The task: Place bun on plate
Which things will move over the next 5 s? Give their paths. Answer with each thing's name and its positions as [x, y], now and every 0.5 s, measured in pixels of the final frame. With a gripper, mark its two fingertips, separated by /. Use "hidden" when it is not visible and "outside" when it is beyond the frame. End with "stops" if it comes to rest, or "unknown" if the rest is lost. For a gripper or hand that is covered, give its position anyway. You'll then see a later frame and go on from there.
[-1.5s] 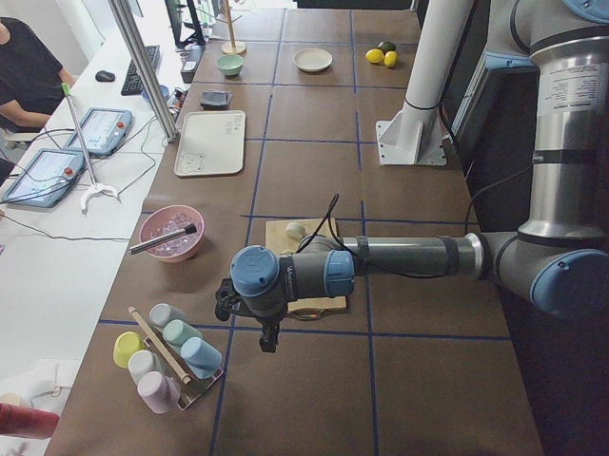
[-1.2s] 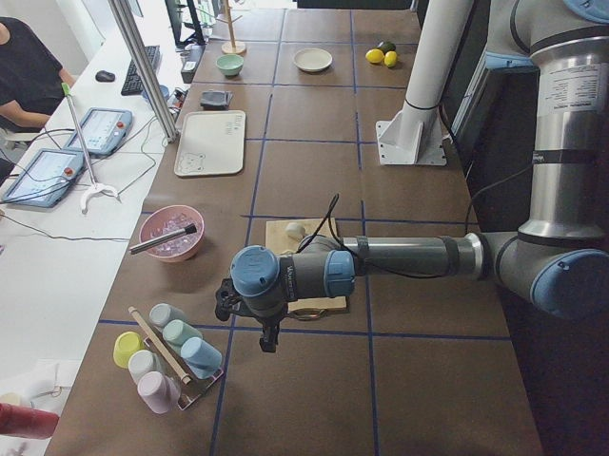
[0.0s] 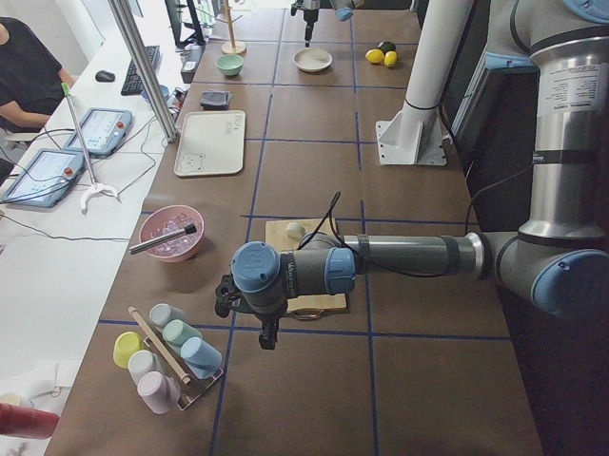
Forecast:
cream round plate: [312, 60] [312, 60] [312, 60] [311, 59] [307, 56] [296, 57] [288, 72] [286, 100] [289, 116] [292, 129] [295, 138]
robot's right gripper: [308, 45]/[311, 38] [312, 52]/[314, 44] [313, 53]/[315, 45] [313, 52]/[314, 50] [311, 48]/[311, 47] [302, 41]/[302, 41] [291, 61]/[291, 61] [296, 97]/[296, 97] [302, 116]/[302, 116] stops

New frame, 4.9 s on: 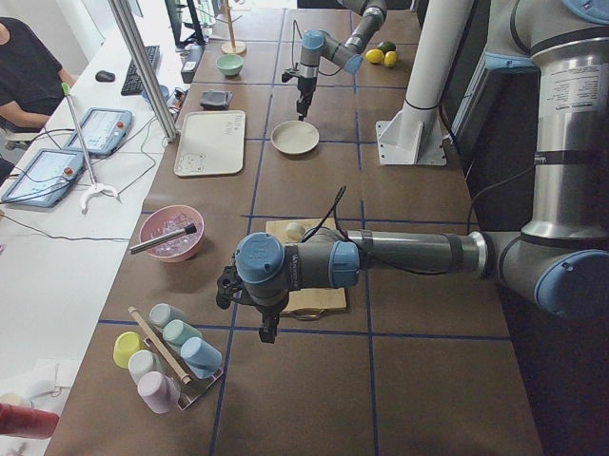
small white bun: [296, 230] hidden hidden [296, 230] [296, 230] [296, 230] [296, 230] [296, 229] [296, 222] [295, 214] [300, 187]
robot's left gripper: [274, 334]/[280, 298] [266, 312]/[275, 278] [275, 264]/[281, 234] [290, 233]/[292, 208] [296, 228]/[298, 206] [295, 239]/[297, 218] [296, 241]/[298, 221] [297, 238]/[298, 222] [296, 235]/[297, 226] [296, 229]/[297, 222] [297, 194]/[297, 188]
robot's right gripper: [304, 121]/[306, 118] [295, 107]/[302, 100] [288, 80]/[293, 69] [284, 53]/[284, 42] [286, 25]/[284, 15] [294, 10]/[291, 1] [295, 8]/outside stops

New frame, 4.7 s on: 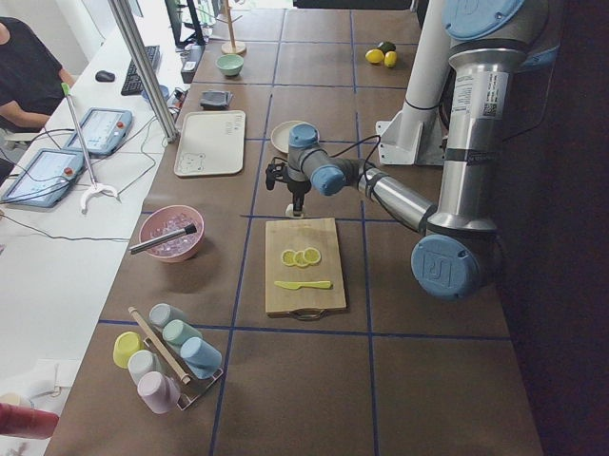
small white bun: [295, 211] [304, 169] [306, 148] [304, 139] [301, 131] [299, 134] stops
robot's left gripper: [298, 218]/[298, 211] [303, 174]/[303, 168] [311, 139]/[309, 135] [305, 132]/[304, 128] [299, 136]/[299, 132] [298, 138]/[297, 132] [295, 139]/[292, 125] [291, 146]/[290, 131] [276, 173]/[279, 154] [261, 232]/[269, 208] [266, 315]/[275, 283]
robot's right gripper: [296, 6]/outside [298, 4]/outside [301, 3]/outside [304, 1]/outside stops

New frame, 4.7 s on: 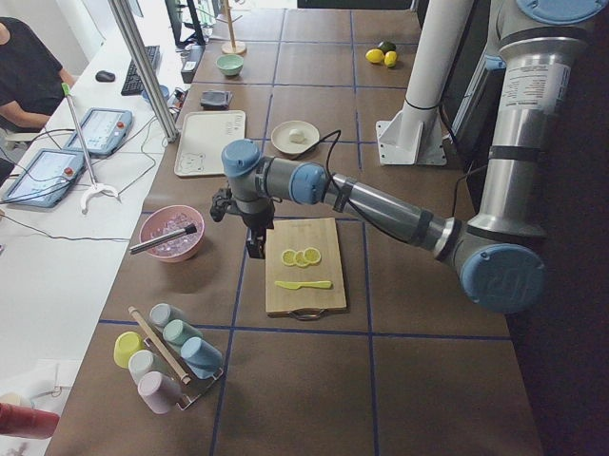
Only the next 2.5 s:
robot's left gripper: [263, 268]/[271, 240] [269, 334]/[278, 300] [272, 345]/[280, 310] stops

